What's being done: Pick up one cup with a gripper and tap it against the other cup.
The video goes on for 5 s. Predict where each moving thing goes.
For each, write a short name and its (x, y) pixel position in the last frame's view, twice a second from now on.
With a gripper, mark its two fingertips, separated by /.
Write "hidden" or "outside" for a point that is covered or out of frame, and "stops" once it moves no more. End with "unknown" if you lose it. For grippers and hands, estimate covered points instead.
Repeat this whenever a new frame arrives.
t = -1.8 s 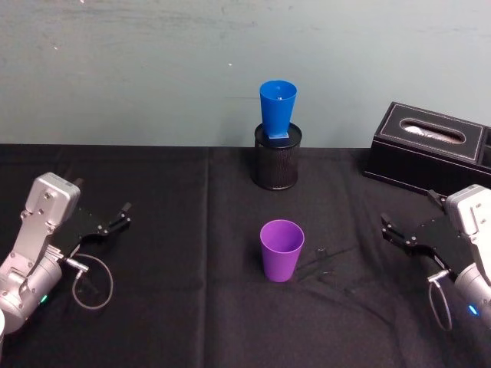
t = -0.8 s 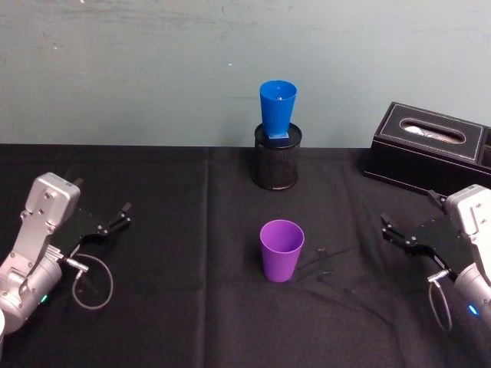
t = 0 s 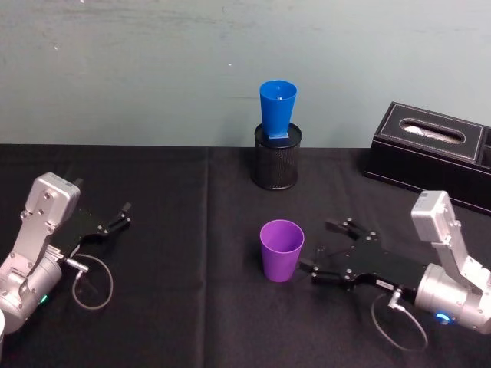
purple plastic cup: (282, 250) (282, 250) (282, 250) (282, 250) (282, 248) (288, 232) (293, 216) (296, 202) (295, 194) stops
robot's right gripper: (301, 265)/(326, 227) (281, 269)/(304, 232) (270, 258)/(292, 224) (266, 255)/(289, 222) (268, 251)/(286, 225) (274, 242)/(292, 217) (276, 222)/(295, 196) (282, 200)/(304, 175) (279, 194)/(300, 169) stops

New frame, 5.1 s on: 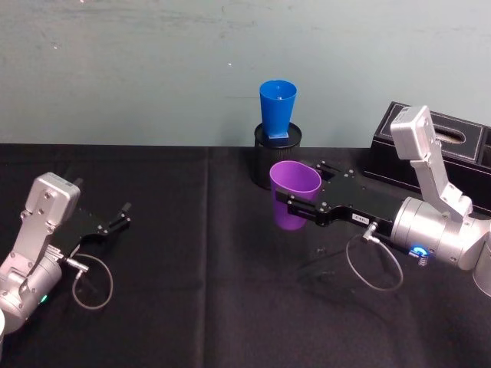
purple plastic cup: (294, 194) (294, 194) (294, 194) (294, 191) (294, 188) (296, 175) (301, 148) (297, 131) (291, 123) (289, 118) (288, 112)
robot's right gripper: (278, 194)/(299, 170) (278, 194)/(299, 170) (278, 195)/(299, 170) (278, 194)/(299, 170) (278, 195)/(299, 170) (281, 171)/(304, 148) (286, 139)/(313, 122) (277, 120)/(306, 105) (276, 118)/(304, 105) (272, 113)/(301, 99) (271, 105)/(299, 91)

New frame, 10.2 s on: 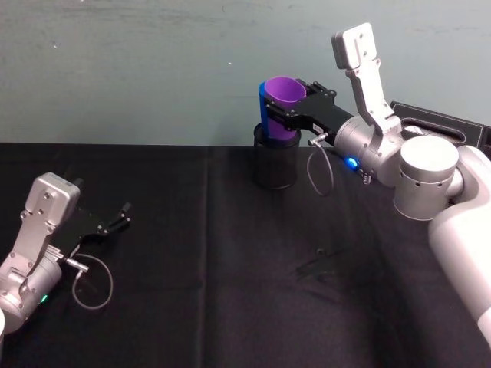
purple plastic cup: (284, 107) (276, 128) (292, 179) (294, 212) (295, 237) (294, 246) (295, 250) (295, 252) stops
robot's right gripper: (266, 102)/(294, 88) (259, 128)/(287, 110) (276, 185)/(300, 159) (282, 226)/(302, 198) (280, 242)/(300, 216) (280, 250)/(300, 224) (280, 254)/(300, 229) (281, 256)/(300, 230) (278, 261)/(305, 225) (276, 257)/(303, 221) (295, 198)/(332, 169)

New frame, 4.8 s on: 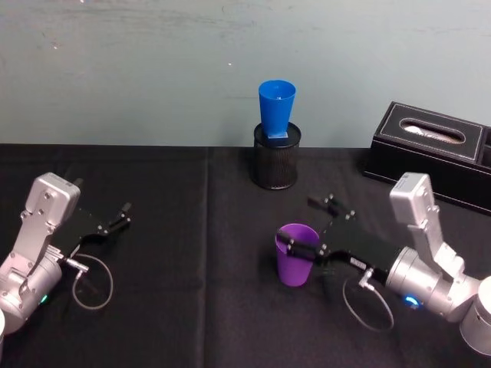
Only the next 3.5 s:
robot's right gripper: (280, 230)/(311, 196) (321, 174)/(366, 155) (344, 188)/(391, 179) (342, 192)/(387, 183) stops

